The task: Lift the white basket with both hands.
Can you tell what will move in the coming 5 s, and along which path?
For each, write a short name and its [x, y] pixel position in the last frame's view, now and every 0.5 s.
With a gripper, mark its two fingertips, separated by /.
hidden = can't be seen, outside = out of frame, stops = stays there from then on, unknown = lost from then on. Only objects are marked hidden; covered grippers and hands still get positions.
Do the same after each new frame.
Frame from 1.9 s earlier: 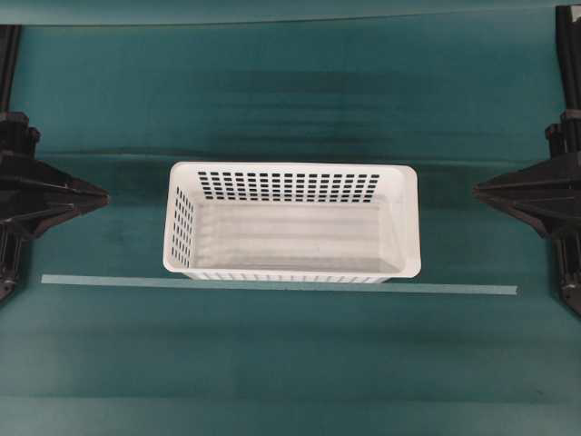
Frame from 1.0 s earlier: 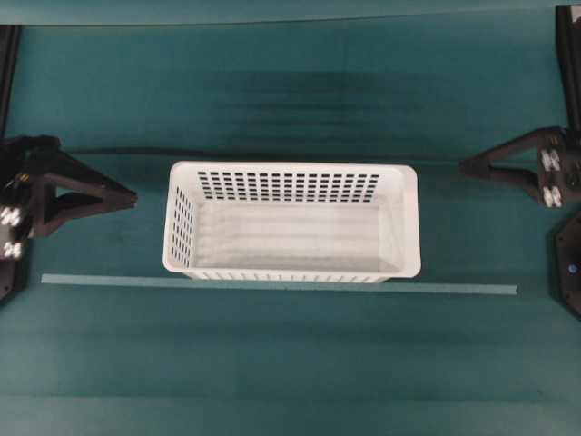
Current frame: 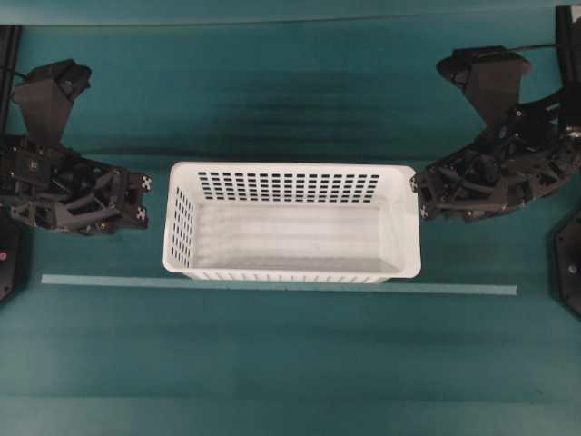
white plastic basket: [291, 223] [291, 223] [291, 223] [291, 223] [291, 223] [292, 221] [292, 217] [292, 212] [297, 188] [310, 157] [314, 115]
robot's left gripper: [156, 220]/[156, 220] [146, 220]/[165, 221] [138, 213]/[192, 209] [164, 225]/[218, 223] [182, 230]/[235, 229] [204, 230]/[214, 229] [205, 231]/[213, 231] [203, 228]/[210, 228] [200, 201]/[207, 201] [198, 166]/[206, 166] [179, 120]/[188, 120]
robot's right gripper: [441, 212]/[443, 212] [417, 213]/[439, 208] [390, 215]/[449, 217] [368, 228]/[424, 229] [364, 232]/[417, 234] [382, 232]/[392, 233] [381, 231]/[392, 232] [386, 223]/[398, 223] [391, 199]/[404, 199] [418, 178]/[432, 178] [432, 142]/[446, 144]

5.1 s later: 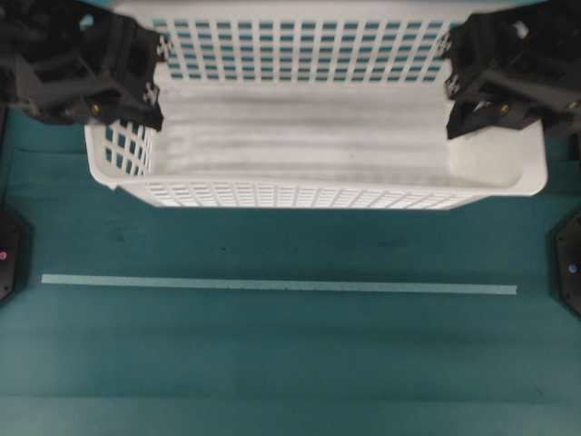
white plastic basket: [314, 106] [318, 79] [317, 79] [316, 96] [305, 147] [297, 185] [293, 201] [290, 214] [290, 222] stops
robot's left gripper: [178, 110]/[187, 110] [175, 79]/[185, 79] [175, 77]/[185, 77] [181, 104]/[191, 106] [187, 158]/[196, 160] [190, 189]/[197, 191] [204, 204]/[211, 206] [206, 216]/[213, 217] [203, 221]/[209, 223] [205, 230]/[211, 231] [209, 231]/[214, 232]
robot's right gripper: [437, 134]/[452, 136] [451, 108]/[466, 111] [450, 106]/[465, 108] [445, 129]/[460, 130] [409, 181]/[422, 181] [398, 208]/[410, 208] [386, 225]/[398, 225] [381, 234]/[392, 234] [376, 240]/[387, 240] [376, 244]/[387, 243] [377, 246]/[388, 246]

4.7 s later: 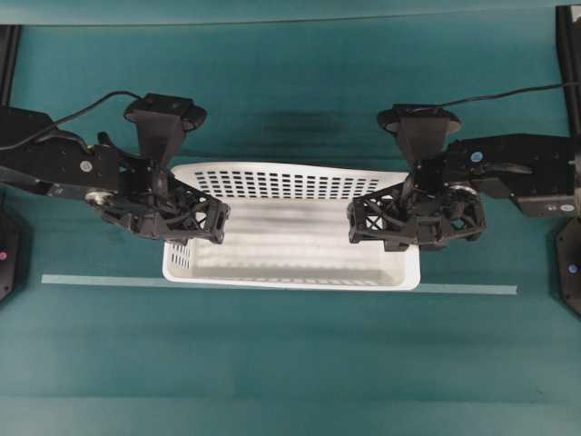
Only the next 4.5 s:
robot's left gripper: [206, 230]/[212, 231] [210, 230]/[216, 232] [197, 228]/[246, 239] [184, 225]/[234, 236] [167, 217]/[215, 228] [136, 186]/[166, 215] [116, 148]/[111, 213] [67, 131]/[49, 213] [53, 128]/[33, 212] [49, 131]/[28, 214]
robot's right gripper: [377, 245]/[388, 244] [375, 246]/[387, 245] [345, 241]/[397, 233] [362, 236]/[414, 230] [381, 214]/[434, 208] [379, 177]/[414, 155] [430, 169]/[434, 105] [507, 195]/[498, 107] [514, 201]/[506, 115] [520, 201]/[511, 115]

